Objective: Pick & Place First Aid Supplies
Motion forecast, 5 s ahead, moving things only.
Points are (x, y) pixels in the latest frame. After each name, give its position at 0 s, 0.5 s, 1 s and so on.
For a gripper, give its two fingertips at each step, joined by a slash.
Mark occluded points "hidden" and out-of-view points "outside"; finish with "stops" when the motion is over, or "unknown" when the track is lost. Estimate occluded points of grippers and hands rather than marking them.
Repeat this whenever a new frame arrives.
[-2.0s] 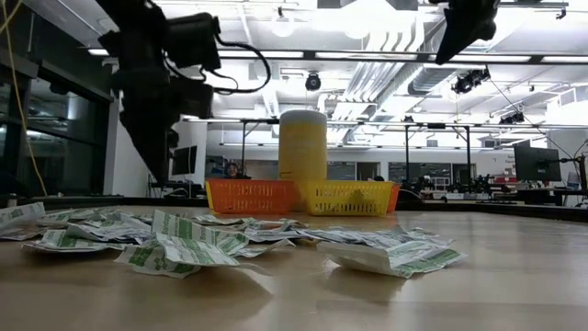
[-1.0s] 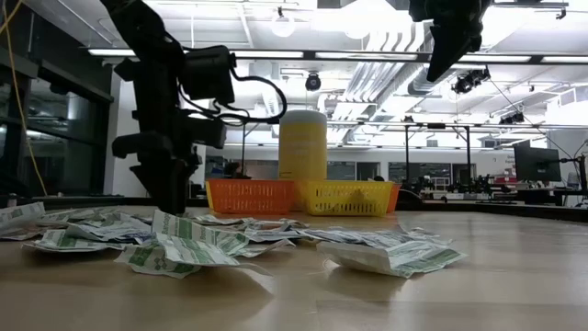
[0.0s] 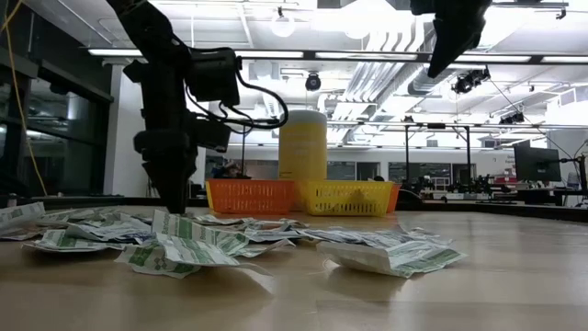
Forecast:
small white bandage packet: (182, 218) (186, 209) (214, 155) (286, 53) (294, 21) (297, 15) (301, 19) (304, 24) (356, 85) (359, 143) (355, 183)
robot's left gripper: (158, 236)/(155, 236) (157, 235)/(157, 235) (209, 156)/(209, 156) (280, 40)/(280, 40) (283, 18)/(283, 18) (284, 18)/(284, 18) (284, 18)/(284, 18) (283, 19)/(286, 15) (248, 5)/outside (247, 2)/outside (244, 8)/outside
robot's right gripper: (431, 77)/(431, 77) (431, 72)/(431, 73) (420, 65)/(420, 65) (363, 31)/(363, 32) (313, 7)/(319, 23) (300, 6)/(308, 20) (306, 10)/(307, 12) (314, 21)/(314, 21) (366, 81)/(366, 81) (369, 144)/(369, 144) (364, 175)/(364, 175)

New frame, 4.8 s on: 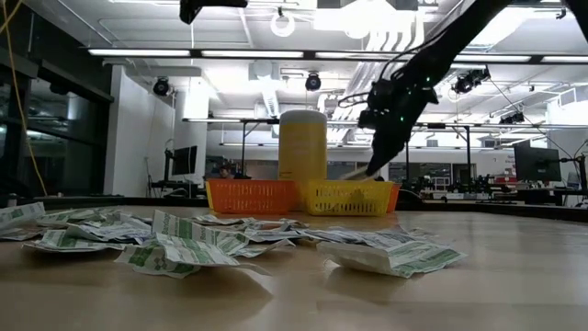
small white bandage packet: (356, 177) (353, 191) (351, 200) stops
green and white bandage packet: (17, 217) (17, 217) (17, 217) (17, 217) (17, 217) (17, 217) (47, 215) (97, 211) (155, 157) (222, 82) (238, 35)
robot's left gripper: (246, 4)/outside (243, 10)/outside (229, 29)/(234, 14) (158, 132)/(168, 122) (99, 200)/(113, 190) (86, 229)/(101, 212) (86, 229)/(96, 218) (104, 209)/(104, 208) (156, 133)/(156, 133) (212, 57)/(212, 57) (215, 10)/(215, 10)
robot's right gripper: (367, 173)/(367, 173) (365, 176)/(364, 176) (368, 169)/(367, 168) (384, 122)/(387, 124) (400, 110)/(403, 115) (397, 108)/(402, 114) (397, 109)/(402, 114) (397, 109)/(402, 114) (384, 99)/(390, 107) (340, 47)/(345, 62) outside/(294, 14)

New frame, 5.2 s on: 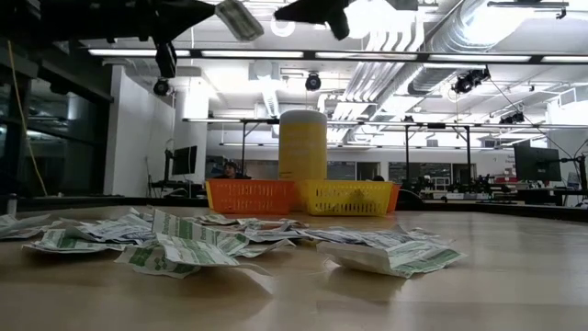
green and white bandage packet: (239, 19) (238, 20) (242, 22) (284, 53) (353, 115) (361, 156) (357, 183) (355, 199) stops
robot's left gripper: (215, 8)/(215, 8) (214, 8)/(214, 8) (215, 14)/(215, 13) (211, 24)/(209, 10) (204, 20)/outside (204, 28)/(201, 2) (203, 48)/(202, 23) (197, 97)/(202, 74) (185, 147)/(192, 124) (180, 167)/(189, 145) (179, 170)/(189, 148)
robot's right gripper: outside/(274, 15) (244, 20)/(252, 37) (245, 23)/(245, 24) (297, 56)/(297, 56) (377, 119)/(377, 119) (372, 159)/(372, 159) (372, 170)/(370, 165) (381, 139)/(386, 138) (357, 104)/(364, 113) (296, 96)/(297, 97) (254, 173)/(254, 173)

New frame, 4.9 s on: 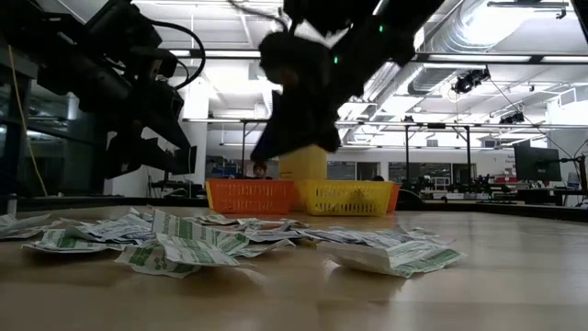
green and white bandage packet: (221, 220) (221, 220) (220, 218) (220, 217) (220, 217) (219, 215) (220, 212) (233, 196) (276, 110) (300, 37) (307, 15)
robot's left gripper: (179, 170)/(188, 147) (180, 171)/(191, 149) (182, 172)/(196, 150) (184, 204)/(201, 183) (193, 221)/(211, 200) (208, 211)/(219, 197) (213, 203)/(213, 202) (222, 181)/(222, 181) (261, 89)/(261, 89) (282, 19)/(282, 19) outside
robot's right gripper: (253, 158)/(253, 158) (243, 193)/(243, 193) (245, 223)/(245, 223) (247, 224)/(247, 224) (246, 224)/(246, 224) (247, 225)/(247, 225) (248, 221)/(248, 221) (256, 137)/(256, 137) (273, 47)/(273, 47) outside/(308, 6) outside/(320, 19)

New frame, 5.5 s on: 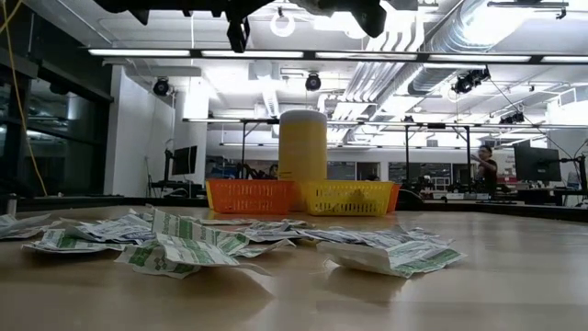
green and white bandage packet: (311, 5) (316, 36) (363, 110) (358, 143) (356, 175) (355, 188) (354, 196) stops
robot's left gripper: outside (287, 10)/outside (244, 47)/(251, 30) (241, 52)/(248, 34) (237, 59)/(245, 41) (228, 72)/(237, 55) (194, 120)/(207, 107) (184, 165)/(198, 152) stops
robot's right gripper: (319, 5)/(319, 6) (330, 37)/(330, 37) (380, 107)/(380, 107) (367, 142)/(367, 142) (368, 174)/(368, 174) (367, 173)/(368, 174) (364, 128)/(367, 130) (348, 94)/(349, 101) (313, 103)/(313, 103) (269, 158)/(269, 158) (255, 198)/(255, 198)

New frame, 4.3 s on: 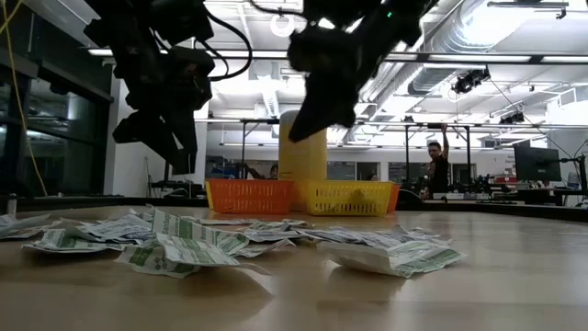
green and white bandage packet: (223, 222) (223, 222) (223, 222) (215, 217) (210, 218) (211, 217) (212, 215) (216, 214) (227, 200) (256, 125) (269, 64)
robot's left gripper: (180, 165)/(194, 152) (182, 164)/(196, 149) (180, 168)/(196, 154) (176, 179)/(193, 165) (175, 200)/(194, 188) (178, 220)/(198, 212) (195, 221)/(215, 212) (206, 217)/(206, 217) (210, 207)/(210, 207) (245, 108)/(245, 108) (251, 68)/(251, 68)
robot's right gripper: (292, 138)/(292, 138) (256, 183)/(256, 183) (248, 200)/(248, 200) (245, 220)/(245, 220) (248, 225)/(248, 225) (245, 222)/(245, 222) (242, 220)/(242, 220) (242, 220)/(242, 220) (265, 151)/(265, 151) (275, 71)/(277, 77) (273, 23)/(281, 44)

